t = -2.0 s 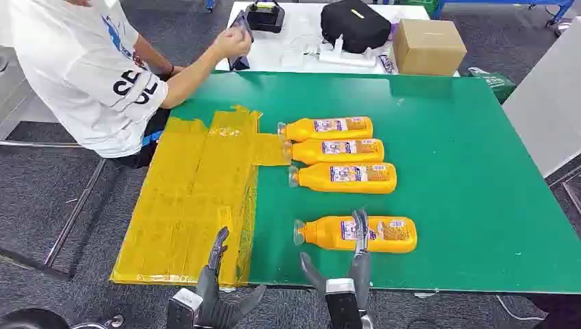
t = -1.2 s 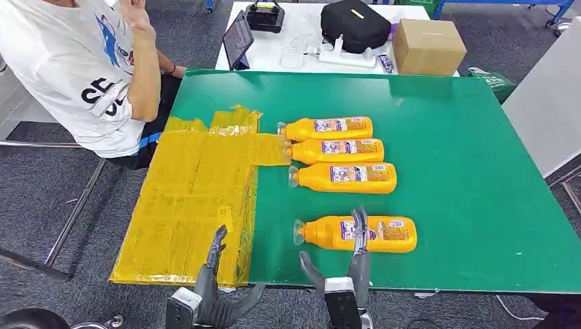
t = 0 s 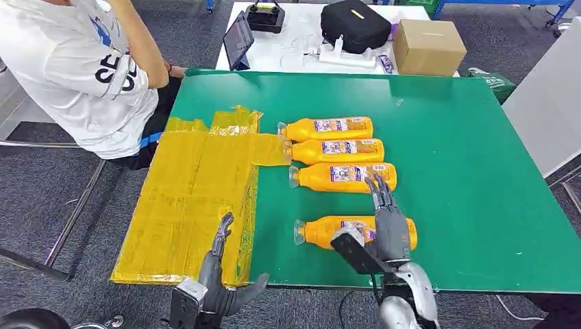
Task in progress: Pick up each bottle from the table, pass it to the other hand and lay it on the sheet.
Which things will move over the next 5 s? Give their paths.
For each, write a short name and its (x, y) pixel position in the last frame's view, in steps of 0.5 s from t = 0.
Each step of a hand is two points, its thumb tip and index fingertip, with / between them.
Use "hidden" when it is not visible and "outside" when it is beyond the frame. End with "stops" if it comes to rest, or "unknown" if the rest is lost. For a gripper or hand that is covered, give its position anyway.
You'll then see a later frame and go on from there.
orange detergent bottle: (358, 234) (358, 234) (357, 233) (357, 231) (357, 231) (349, 224) (333, 208) (319, 195) (301, 199) (265, 224) (255, 228)
orange detergent bottle: (345, 177) (345, 177) (345, 177) (345, 177) (345, 177) (345, 177) (345, 177) (345, 177) (345, 177) (348, 183) (357, 206)
left robot hand: (267, 274)/(231, 214) (267, 271)/(233, 211) (268, 270)/(235, 211) (269, 271)/(237, 214) (270, 271)/(238, 215) (270, 267)/(238, 213) (267, 259)/(237, 208) (268, 253)/(239, 198) (273, 251)/(245, 186) (271, 254)/(237, 198) (265, 249)/(241, 199)
right robot hand: (336, 238)/(368, 178) (342, 245)/(362, 189) (347, 255)/(352, 198) (360, 254)/(359, 199) (368, 254)/(367, 201) (368, 249)/(374, 198) (359, 239)/(374, 186) (343, 233)/(369, 182) (307, 243)/(336, 201) (275, 264)/(290, 217) (267, 268)/(280, 219)
human hand on the left: outside (143, 2)/(151, 0) (165, 62)/(181, 69) (172, 65)/(185, 68) (177, 70)/(186, 70) (177, 74)/(186, 74) (174, 67)/(186, 70) (170, 58)/(184, 62) (199, 79)/(213, 83) (301, 167)/(307, 185) (311, 191)/(314, 212)

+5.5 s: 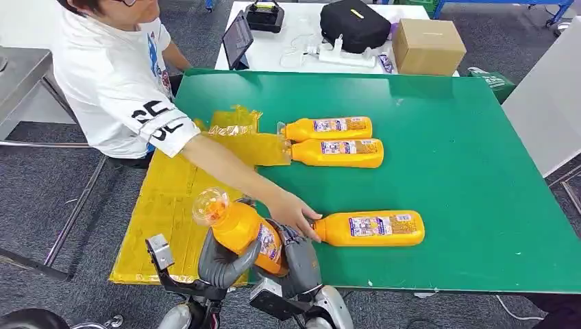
orange detergent bottle: (245, 232) (247, 234) (220, 211) (190, 187) (190, 185) (185, 196) (185, 204) (188, 206) (197, 173) (210, 120) (209, 119)
left robot hand: (258, 244)/(245, 200) (262, 245)/(249, 204) (241, 219)/(214, 192) (213, 193)/(185, 176) (207, 197)/(207, 169) (200, 210)/(211, 180) (208, 224)/(209, 183) (203, 217)/(193, 171) (182, 196)/(150, 158) (186, 196)/(121, 154) (201, 206)/(146, 162)
right robot hand: (259, 271)/(271, 221) (252, 277)/(268, 220) (259, 278)/(270, 209) (284, 263)/(294, 194) (304, 239)/(338, 171) (308, 223)/(357, 166) (300, 220)/(350, 169) (289, 224)/(336, 171) (298, 231)/(330, 176) (326, 240)/(339, 183) (349, 246)/(359, 191)
human hand on the left: (320, 216)/(320, 238) (219, 94)/(236, 105) (158, 85)/(167, 89) (169, 106)/(176, 110) (169, 106)/(176, 109) (169, 102)/(177, 105) (161, 104)/(171, 108) (153, 143)/(152, 160) (162, 151)/(156, 173) (174, 103)/(183, 113) (172, 92)/(182, 100)

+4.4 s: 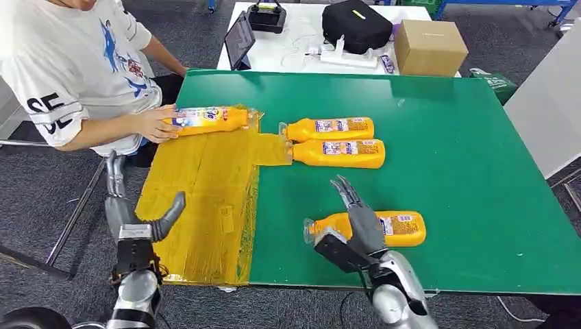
orange detergent bottle: (367, 229) (369, 230) (372, 232) (374, 232) (372, 217) (370, 206) (352, 206) (399, 156) (338, 179) (252, 220) (235, 225)
left robot hand: (182, 194)/(114, 152) (197, 204)/(139, 160) (213, 214)/(164, 167) (229, 222)/(188, 174) (234, 221)/(194, 173) (238, 220)/(199, 172) (242, 220)/(203, 172) (261, 232)/(239, 184) (269, 242)/(256, 182) (267, 243)/(249, 186) (263, 241)/(252, 190)
right robot hand: (320, 238)/(333, 181) (343, 245)/(354, 189) (366, 251)/(375, 197) (390, 255)/(396, 202) (394, 245)/(404, 198) (387, 239)/(397, 200) (370, 244)/(379, 208) (393, 204)/(438, 170) (345, 228)/(379, 187) (269, 262)/(286, 216) (255, 267)/(265, 216)
human hand on the left: (174, 106)/(183, 116) (172, 95)/(182, 103) (170, 84)/(181, 90) (169, 74)/(180, 78) (155, 67)/(164, 73) (161, 77)/(172, 82) (109, 16)/(129, 0) (95, 0)/(113, 0) (109, 0)/(132, 0) (144, 37)/(156, 44) (192, 60)/(202, 74)
human hand on the right: (183, 71)/(191, 74) (178, 71)/(188, 75) (173, 72)/(185, 76) (171, 73)/(185, 75) (170, 81)/(182, 83) (182, 72)/(198, 70) (179, 73)/(186, 75) stops

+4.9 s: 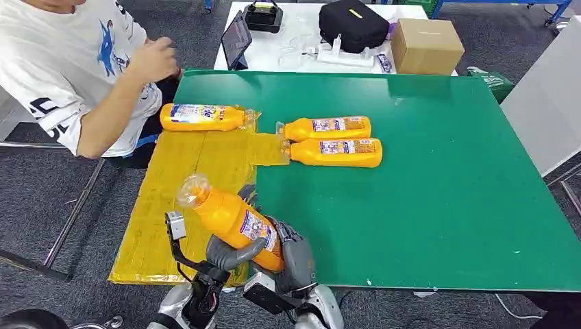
orange detergent bottle: (236, 224) (230, 229) (215, 210) (200, 192) (211, 182) (209, 194) (203, 202) (212, 201) (211, 199) (210, 199) (205, 179)
orange detergent bottle: (335, 153) (337, 153) (350, 190) (362, 227) stops
left robot hand: (265, 241)/(253, 186) (253, 242)/(245, 206) (245, 222)/(225, 189) (236, 202)/(205, 171) (221, 204)/(207, 154) (213, 209)/(222, 175) (209, 216)/(219, 185) (222, 211)/(221, 172) (181, 185)/(167, 157) (137, 175)/(91, 145) (164, 184)/(106, 151)
right robot hand: (256, 267)/(270, 218) (249, 268)/(245, 209) (259, 262)/(256, 207) (269, 256)/(266, 205) (320, 242)/(324, 168) (295, 247)/(328, 164) (281, 234)/(335, 162) (275, 232)/(328, 164) (263, 241)/(300, 175) (284, 240)/(306, 180) (335, 229)/(346, 173)
human hand on the left: (166, 39)/(176, 53) (296, 143)/(306, 159) (299, 158)/(306, 178) (302, 173)/(307, 197) (109, 50)/(136, 58) (116, 18)/(129, 14) (96, 11)/(109, 5) (113, 22)/(123, 15) (114, 23)/(123, 18) (110, 39)/(129, 42) (149, 107)/(155, 125)
human hand on the right: (178, 73)/(185, 75) (178, 74)/(185, 76) (179, 73)/(186, 76) (180, 73)/(187, 75) (156, 36)/(169, 33) (124, 13)/(134, 5) (145, 15)/(153, 5) (157, 25)/(163, 13) (157, 25)/(163, 12) (127, 3)/(136, 0) (154, 42)/(163, 39)

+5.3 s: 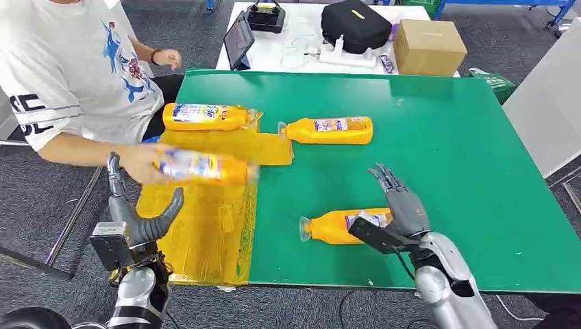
orange detergent bottle: (202, 167) (202, 141) stops
orange detergent bottle: (361, 226) (361, 230) (364, 229) (347, 224) (341, 208) (375, 144) (383, 143) (308, 180) (253, 206) (227, 216) (231, 226)
orange detergent bottle: (327, 130) (327, 130) (327, 130) (327, 130) (327, 130) (327, 130) (330, 141) (348, 195) (360, 231) (362, 238) (362, 238)
left robot hand: (180, 189)/(114, 154) (200, 192)/(145, 152) (210, 192)/(158, 153) (213, 191)/(163, 152) (216, 192)/(167, 153) (214, 195)/(167, 159) (221, 200)/(179, 165) (241, 225)/(215, 188) (252, 240)/(239, 196) (250, 237)/(245, 180) (246, 238)/(241, 186)
right robot hand: (365, 223)/(370, 169) (390, 253)/(390, 201) (398, 254)/(399, 203) (377, 251)/(378, 204) (368, 241)/(374, 202) (381, 194)/(419, 158) (385, 196)/(429, 161) (327, 228)/(356, 185) (283, 250)/(301, 203) (261, 260)/(275, 211) (257, 268)/(268, 219)
human hand on the left: (172, 148)/(171, 175) (165, 107)/(172, 119) (162, 107)/(169, 113) (162, 111)/(169, 117) (162, 113)/(169, 118) (186, 111)/(196, 112) (285, 115)/(302, 105) (291, 178)/(299, 184) (302, 218)/(302, 234) (320, 224)/(313, 238) (230, 120)/(242, 130)
human hand on the right: (170, 65)/(180, 62) (182, 72)/(189, 75) (181, 73)/(188, 75) (182, 71)/(190, 74) (184, 69)/(193, 70) (184, 69)/(192, 70) (181, 70)/(188, 72) stops

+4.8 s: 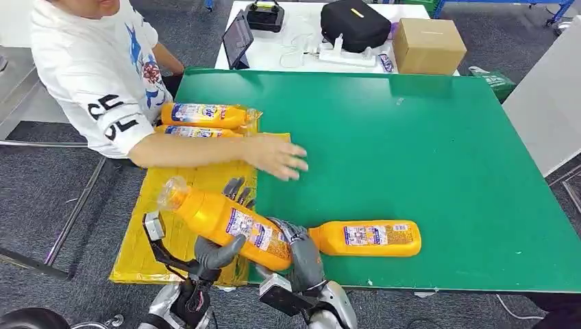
orange detergent bottle: (229, 226) (234, 226) (233, 226) (191, 190) (164, 154) (176, 178) (185, 194) (187, 195) (190, 195) (192, 186) (193, 170)
left robot hand: (242, 236)/(238, 179) (252, 241)/(247, 196) (258, 242)/(251, 199) (225, 200)/(188, 177) (188, 165)/(148, 138) (189, 191)/(182, 160) (195, 207)/(204, 176) (193, 199)/(195, 168) (187, 186)/(176, 154) (185, 187)/(151, 153) (184, 198)/(122, 161)
right robot hand: (257, 267)/(269, 219) (257, 269)/(268, 219) (247, 271)/(261, 211) (284, 249)/(284, 190) (333, 226)/(338, 163) (358, 220)/(372, 151) (361, 219)/(375, 148) (351, 217)/(363, 150) (340, 212)/(351, 152) (343, 224)/(351, 171) (354, 247)/(360, 203)
human hand on the left: (300, 150)/(308, 166) (125, 75)/(143, 76) (156, 103)/(165, 108) (162, 109)/(169, 115) (162, 109)/(169, 115) (162, 109)/(169, 115) (162, 109)/(169, 115) (154, 102)/(163, 107) (143, 89)/(154, 93) (148, 108)/(156, 119) (163, 148)/(166, 170)

